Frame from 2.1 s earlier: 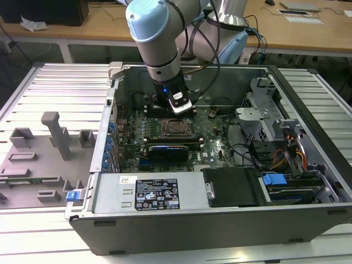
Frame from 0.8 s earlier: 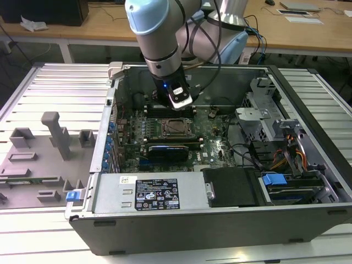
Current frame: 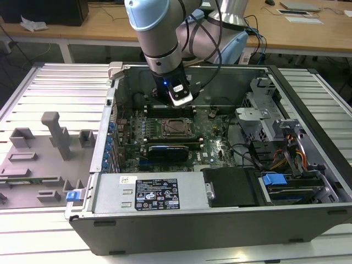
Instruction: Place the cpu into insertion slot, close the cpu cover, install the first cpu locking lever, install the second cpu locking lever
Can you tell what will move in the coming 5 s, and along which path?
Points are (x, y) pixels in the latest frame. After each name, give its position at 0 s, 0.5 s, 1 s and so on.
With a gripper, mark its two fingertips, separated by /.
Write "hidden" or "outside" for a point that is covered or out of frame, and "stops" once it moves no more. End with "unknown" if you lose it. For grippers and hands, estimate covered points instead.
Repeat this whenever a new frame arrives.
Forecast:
gripper: (181, 112)/(181, 112) (181, 112)/(181, 112) (180, 113)/(180, 113) (178, 115)/(178, 115) (176, 117)/(176, 117) (176, 117)/(176, 117) (178, 118)/(177, 118) (178, 120)/(178, 120) stops

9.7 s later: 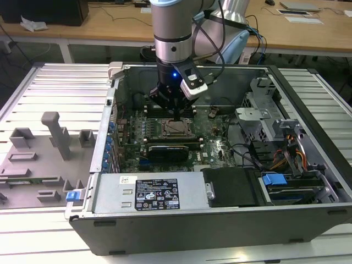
gripper: (177, 119)/(177, 119) (177, 118)/(177, 118) (177, 117)/(177, 117) (177, 118)/(177, 118) (178, 119)/(177, 119) (178, 121)/(177, 121) (178, 123)/(178, 123) (178, 126)/(178, 126) stops

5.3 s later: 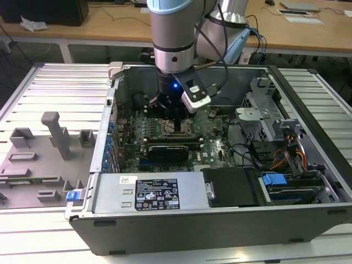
gripper: (178, 129)/(177, 129) (176, 131)/(176, 131) (174, 134)/(174, 134) (170, 134)/(170, 134) (167, 135)/(167, 135) (166, 135)/(165, 135) (165, 136)/(165, 136) (163, 136)/(163, 136) (163, 137)/(162, 137) stops

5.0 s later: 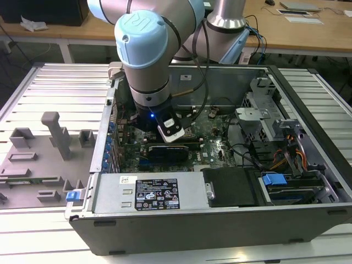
gripper: (160, 136)/(160, 136) (160, 136)/(160, 136) (160, 136)/(160, 136) (160, 135)/(160, 135) (160, 135)/(160, 135) (160, 135)/(160, 135) (160, 135)/(160, 135) (160, 135)/(160, 135) (160, 129)/(160, 129) (161, 130)/(161, 130) (167, 130)/(167, 130)

